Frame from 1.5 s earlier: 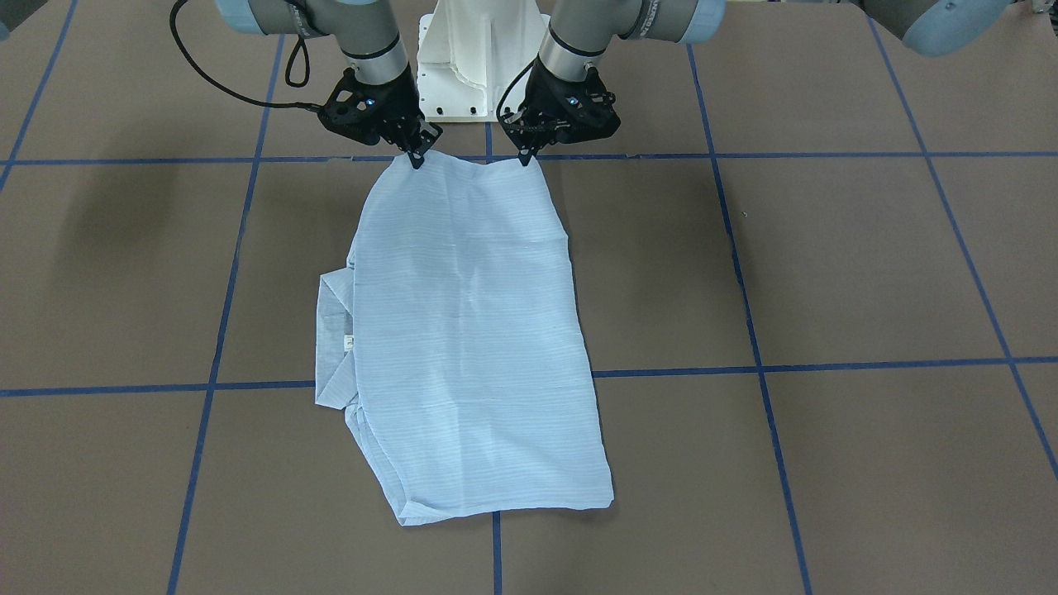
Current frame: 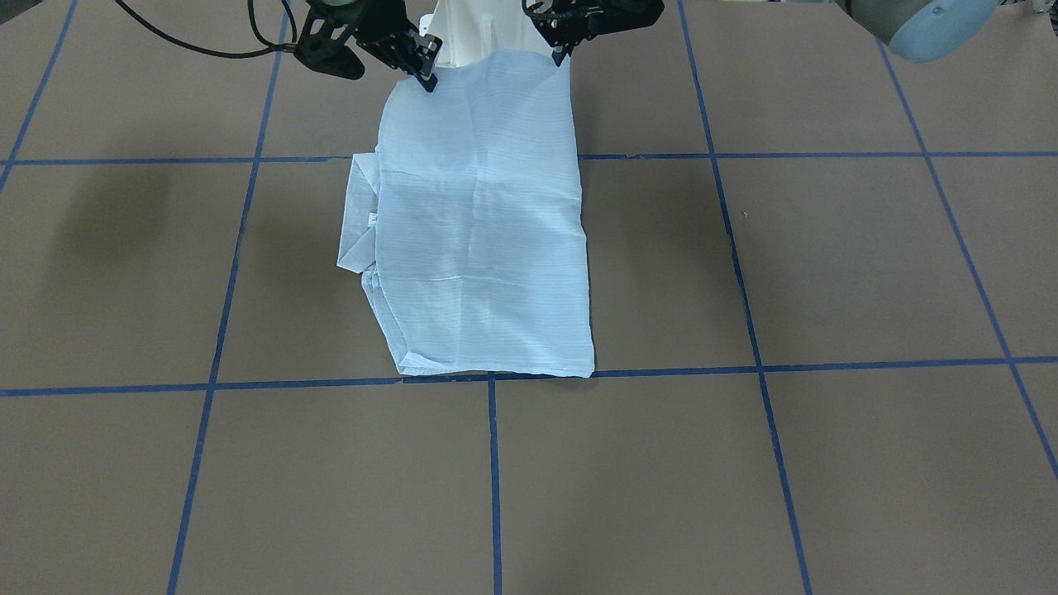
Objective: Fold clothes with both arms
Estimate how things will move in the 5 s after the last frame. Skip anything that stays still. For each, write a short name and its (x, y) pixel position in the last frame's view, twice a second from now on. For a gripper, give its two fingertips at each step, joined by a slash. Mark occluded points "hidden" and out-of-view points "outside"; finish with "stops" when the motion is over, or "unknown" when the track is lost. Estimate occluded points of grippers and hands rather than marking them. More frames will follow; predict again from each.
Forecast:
light blue shirt: (479, 221) (481, 245) (482, 269) (482, 278) (481, 282) stops
robot's left gripper: (559, 64)/(558, 64) (566, 167)/(566, 168) (572, 241)/(571, 241) (574, 278)/(573, 279) (575, 307)/(574, 307) (571, 310)/(569, 310) (596, 307)/(561, 323) (653, 311)/(599, 330) (822, 322)/(756, 328) outside/(1005, 295) outside
robot's right gripper: (431, 87)/(431, 87) (418, 186)/(417, 186) (427, 275)/(427, 275) (435, 311)/(434, 311) (431, 325)/(430, 325) (431, 332)/(428, 330) (436, 354)/(397, 335) (392, 376)/(334, 358) (218, 406)/(143, 405) (20, 377)/outside outside

